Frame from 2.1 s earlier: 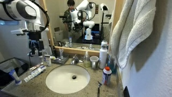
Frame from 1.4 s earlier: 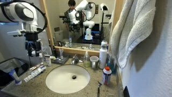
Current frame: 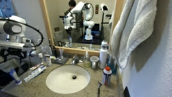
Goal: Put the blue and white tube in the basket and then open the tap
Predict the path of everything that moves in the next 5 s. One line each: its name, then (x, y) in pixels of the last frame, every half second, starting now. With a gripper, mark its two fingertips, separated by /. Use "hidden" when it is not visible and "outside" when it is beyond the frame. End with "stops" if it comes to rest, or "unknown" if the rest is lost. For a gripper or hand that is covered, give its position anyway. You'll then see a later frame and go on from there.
blue and white tube: (15, 77) (15, 77) (15, 77) (16, 77) (20, 73) (29, 66) (43, 55) (54, 50) (59, 52) (61, 53) (62, 54)
gripper: (21, 63)/(6, 62) (18, 69)/(2, 68) (21, 71)/(6, 71) (19, 73)/(12, 74) (18, 72)/(16, 72) (31, 62)/(29, 62) (45, 50)/(43, 50) (53, 47)/(52, 47) (59, 48)/(58, 48) (62, 51)/(61, 51) (63, 53)/(62, 52)

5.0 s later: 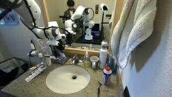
blue and white tube: (62, 54) (61, 55) (58, 58) stops
gripper: (63, 53)/(62, 52) (63, 53)/(61, 53) (65, 52)/(60, 51) (66, 49)/(60, 47) (69, 48)/(64, 47) (73, 52)/(67, 51) (77, 54)/(70, 53) (77, 55)/(69, 55) (78, 56)/(71, 56) (76, 58)/(73, 58) (75, 59)/(74, 59)

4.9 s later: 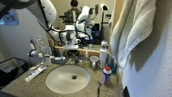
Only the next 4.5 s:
gripper: (75, 59)/(74, 59) (74, 56)/(74, 56) (74, 55)/(73, 56) (74, 56)/(73, 56) (74, 56)/(73, 56) (68, 62)/(68, 62) (65, 62)/(64, 61) (59, 55)/(58, 55) (57, 50)/(56, 50) (58, 49)/(55, 49)

